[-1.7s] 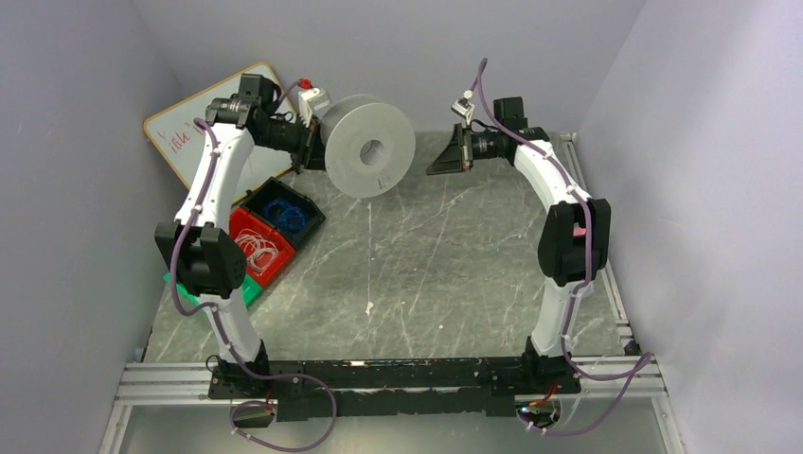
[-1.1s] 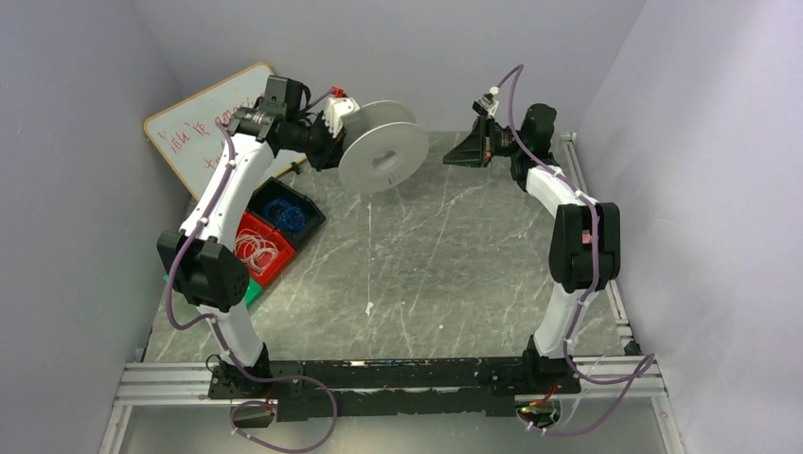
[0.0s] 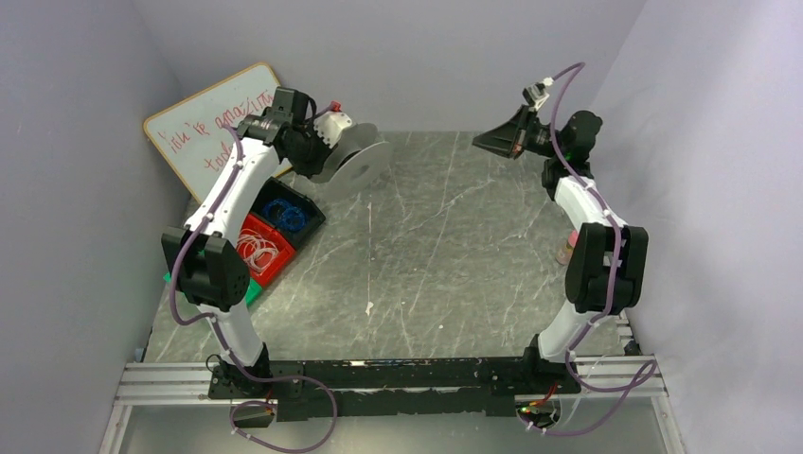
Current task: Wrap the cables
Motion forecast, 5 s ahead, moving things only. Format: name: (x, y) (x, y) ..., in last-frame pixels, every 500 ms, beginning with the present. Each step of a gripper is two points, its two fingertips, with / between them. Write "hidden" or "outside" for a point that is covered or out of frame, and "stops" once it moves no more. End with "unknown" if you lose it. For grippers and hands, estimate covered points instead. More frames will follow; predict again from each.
translucent white cable spool: (354, 162) (384, 123) (393, 109) (400, 109) (405, 111) (405, 107) (408, 109) (391, 129) (396, 157) (402, 164) (402, 163)
robot's left gripper: (320, 171)/(321, 171) (349, 146)/(349, 146) (363, 136)/(363, 136) (372, 138)/(372, 138) (379, 141)/(379, 141) (381, 138)/(381, 138) (383, 140)/(383, 140) (361, 152)/(361, 152) (357, 173)/(357, 173) (365, 176)/(365, 176) (368, 172)/(368, 172)
robot's right gripper: (473, 140)/(473, 141) (440, 173)/(443, 168) (430, 201)/(431, 187) (414, 199)/(414, 185) (405, 201)/(407, 188) (398, 204)/(399, 193) (396, 201)/(396, 201) (436, 174)/(436, 174) (443, 164)/(443, 164) (445, 160)/(445, 160) (436, 158)/(436, 158)

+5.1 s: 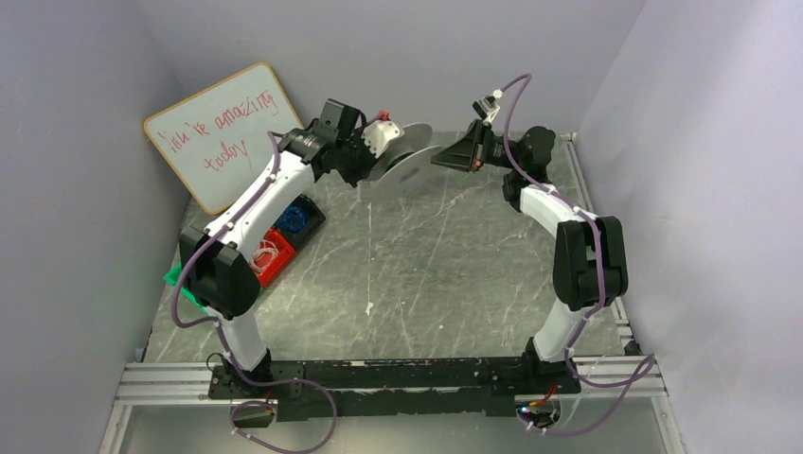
translucent white cable spool: (401, 163) (398, 160) (401, 152) (402, 149) (389, 138) (377, 128) (377, 121) (378, 115) (376, 108) (369, 110) (368, 135)
robot's left gripper: (366, 174)/(366, 175) (363, 178)/(364, 179) (366, 170)/(367, 171) (373, 171)/(374, 172) (367, 159)/(367, 159) (354, 156)/(354, 156) (355, 149)/(356, 148) (354, 143)/(354, 143) (349, 136)/(349, 135) (344, 134)/(344, 134) (334, 157)/(334, 158)
robot's right gripper: (431, 159)/(431, 159) (419, 165)/(419, 165) (395, 186)/(395, 186) (391, 196)/(391, 196) (389, 191)/(389, 191) (389, 182)/(389, 182) (394, 182)/(394, 182) (394, 186)/(394, 186) (395, 191)/(395, 191) (401, 186)/(401, 186) (421, 178)/(421, 178)

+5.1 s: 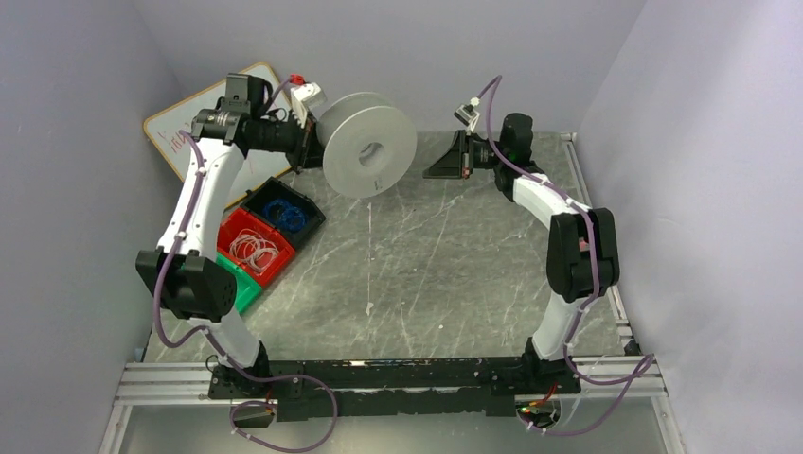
translucent white cable spool: (368, 145) (382, 164) (386, 167) (386, 165) (385, 163) (386, 165) (387, 171) (384, 181) (382, 185) (388, 183) (398, 183)
robot's left gripper: (334, 162)/(334, 163) (344, 180)/(344, 180) (349, 173)/(349, 173) (346, 177)/(347, 177) (345, 177)/(345, 177) (346, 178)/(346, 178) (355, 179)/(355, 180) (349, 192)/(349, 192) (352, 205)/(353, 205) (363, 206)/(364, 206) (382, 209)/(382, 209)
robot's right gripper: (424, 174)/(424, 174) (432, 166)/(432, 166) (436, 162)/(436, 162) (432, 166)/(432, 167) (429, 165)/(429, 165) (425, 154)/(425, 154) (404, 164)/(404, 164) (400, 168)/(400, 168) (389, 189)/(389, 189) (382, 199)/(382, 199) (390, 192)/(390, 192)

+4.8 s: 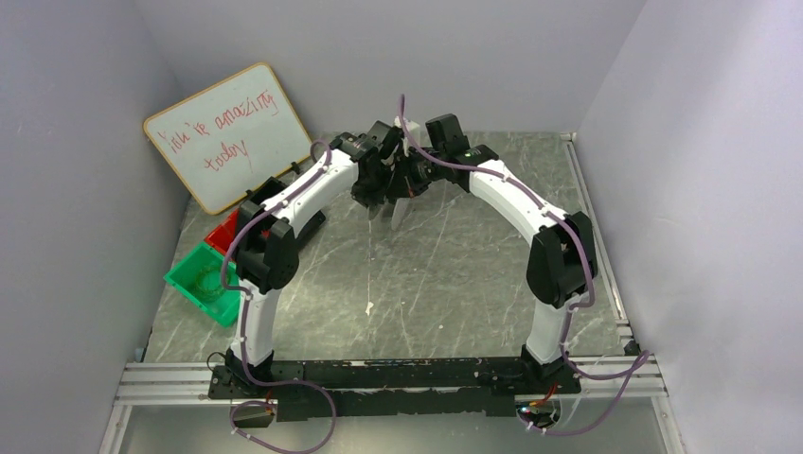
translucent white cable spool: (394, 183) (405, 184) (415, 178) (418, 172) (415, 166) (415, 163) (413, 164) (413, 164) (414, 154) (418, 145) (424, 146)
robot's left gripper: (373, 208)/(373, 209) (391, 212)/(392, 212) (405, 211)/(405, 211) (416, 202)/(417, 202) (420, 194)/(420, 194) (421, 191)/(421, 191) (418, 192)/(418, 191) (420, 191)/(420, 191) (418, 183)/(419, 183) (413, 175)/(413, 175) (412, 179)/(413, 178)
robot's right gripper: (386, 195)/(386, 195) (397, 192)/(397, 192) (408, 194)/(408, 194) (415, 188)/(415, 188) (421, 184)/(421, 184) (424, 182)/(424, 182) (424, 186)/(425, 186) (428, 185)/(428, 185) (433, 181)/(433, 181) (452, 181)/(452, 181) (472, 174)/(472, 174)

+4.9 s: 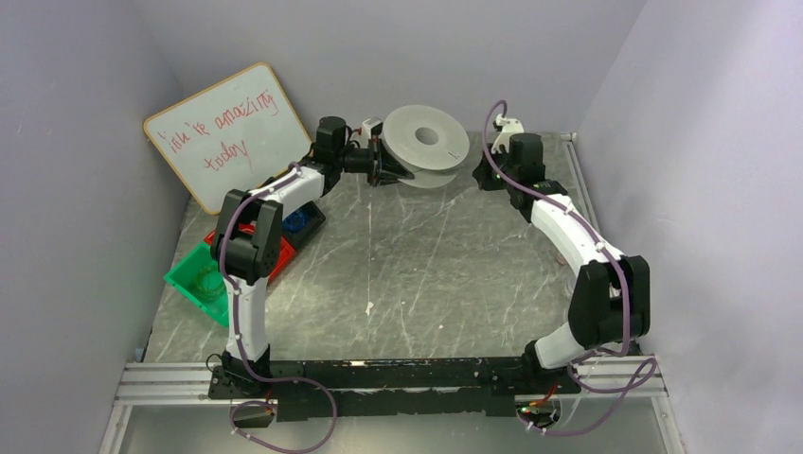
translucent white cable spool: (424, 145) (424, 147) (422, 145) (422, 145) (422, 145) (423, 153) (431, 172) (439, 189) (439, 204) (430, 204) (431, 203)
robot's left gripper: (413, 177)/(413, 177) (412, 180)/(412, 179) (411, 179)/(411, 178) (411, 178)/(411, 178) (411, 178)/(411, 178) (411, 184)/(411, 184) (414, 203)/(415, 203) (418, 217)/(418, 217) (414, 224)/(415, 225) (395, 214)/(396, 214) (397, 212)/(398, 212)
robot's right gripper: (474, 173)/(474, 173) (471, 188)/(471, 188) (466, 191)/(476, 187) (471, 190)/(482, 186) (472, 193)/(479, 191) (486, 177)/(486, 177) (484, 137)/(484, 137) (466, 138)/(466, 138) (446, 147)/(446, 147) (450, 168)/(450, 168) (449, 179)/(449, 179)

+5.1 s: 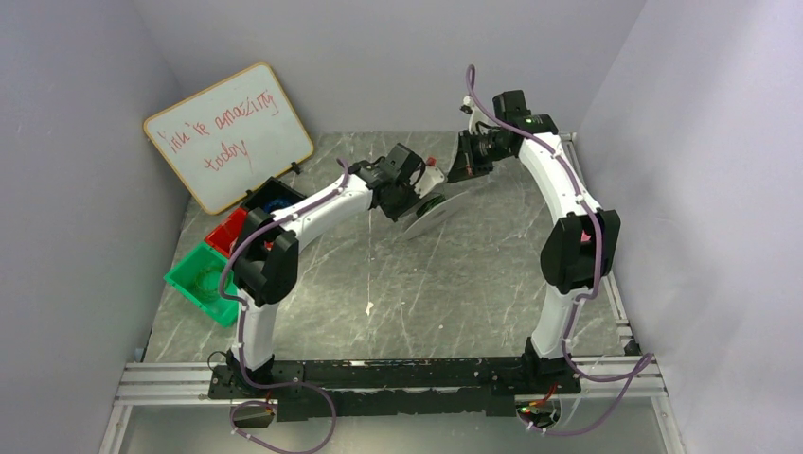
translucent white cable spool: (432, 203) (432, 203) (432, 202) (431, 202) (424, 201) (409, 187) (407, 187) (407, 196) (413, 196) stops
robot's left gripper: (398, 212)/(398, 212) (397, 210)/(397, 210) (396, 209)/(397, 209) (397, 211)/(397, 212) (396, 214)/(396, 214) (387, 210)/(387, 210) (396, 216)/(396, 216) (391, 234)/(397, 228) (386, 238)/(400, 227) (383, 252)/(396, 238) (378, 260)/(391, 248)
robot's right gripper: (449, 180)/(449, 180) (446, 193)/(446, 193) (446, 196)/(446, 196) (445, 191)/(447, 191) (451, 168)/(458, 168) (461, 167)/(469, 168) (457, 177)/(465, 177) (459, 185)/(467, 184) (456, 194)/(464, 194) stops

